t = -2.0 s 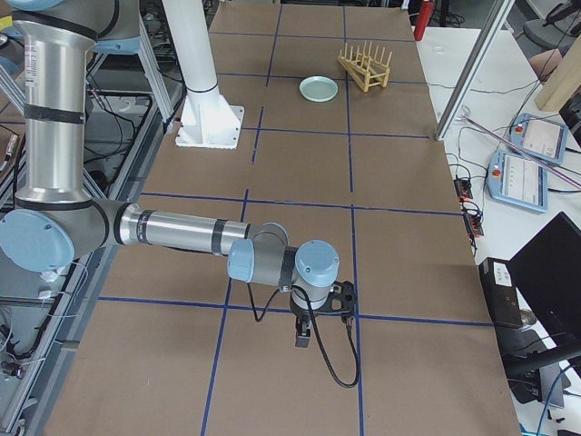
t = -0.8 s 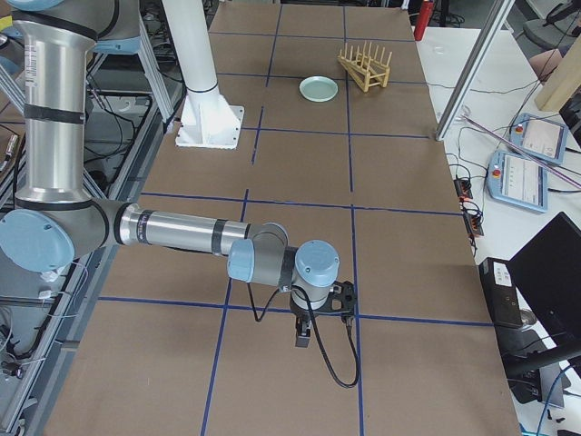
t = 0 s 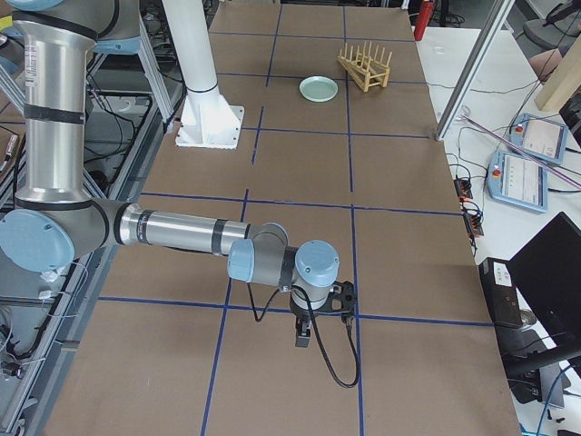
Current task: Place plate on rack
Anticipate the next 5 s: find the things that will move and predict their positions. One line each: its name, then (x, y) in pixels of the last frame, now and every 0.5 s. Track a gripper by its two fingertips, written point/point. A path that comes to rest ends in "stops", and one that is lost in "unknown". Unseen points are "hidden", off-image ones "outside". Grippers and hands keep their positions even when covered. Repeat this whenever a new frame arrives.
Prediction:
pale green plate: (319, 89) (319, 89) (319, 89) (319, 89) (319, 89) (319, 89) (319, 89) (321, 88) (324, 86) (344, 64) (367, 38)
robot's left gripper: outside outside (336, 20)/(340, 27) (332, 55)/(338, 64) (328, 78)/(332, 90) (326, 89)/(330, 102) (324, 93)/(326, 105) (324, 97)/(325, 105) (325, 99)/(325, 100) (347, 69)/(347, 70) (374, 30)/(375, 30)

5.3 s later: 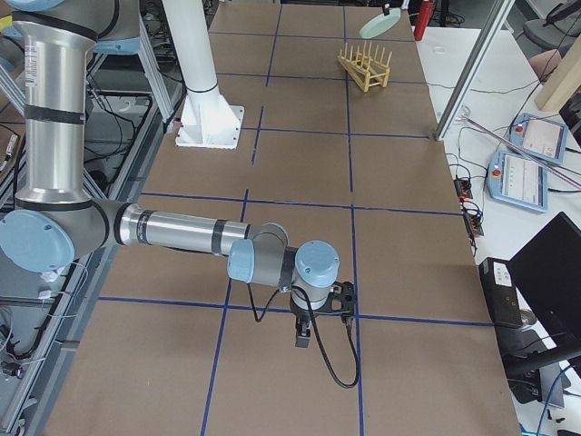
pale green plate: (380, 24) (387, 24) (387, 28) (386, 33) (386, 37) (383, 42) (381, 46) (380, 49) stops
robot's left gripper: (386, 20)/(386, 20) (390, 22)/(390, 22) (387, 23)/(387, 23) (386, 26)/(386, 26) (384, 32)/(384, 31) (382, 38)/(382, 38) (379, 42)/(379, 42) (377, 44)/(377, 44) (377, 45)/(377, 45) (376, 45)/(377, 42) (370, 38)/(372, 34)

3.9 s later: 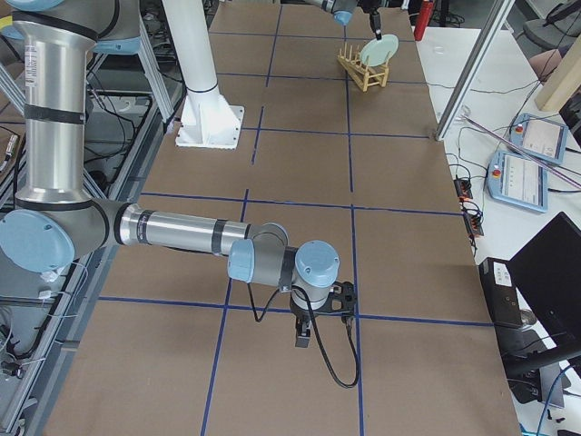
robot's left gripper: (377, 45)/(377, 45) (376, 45)/(377, 43) (371, 40)/(373, 35) (365, 31)/(365, 31) (357, 10)/(354, 16) outside outside outside stops

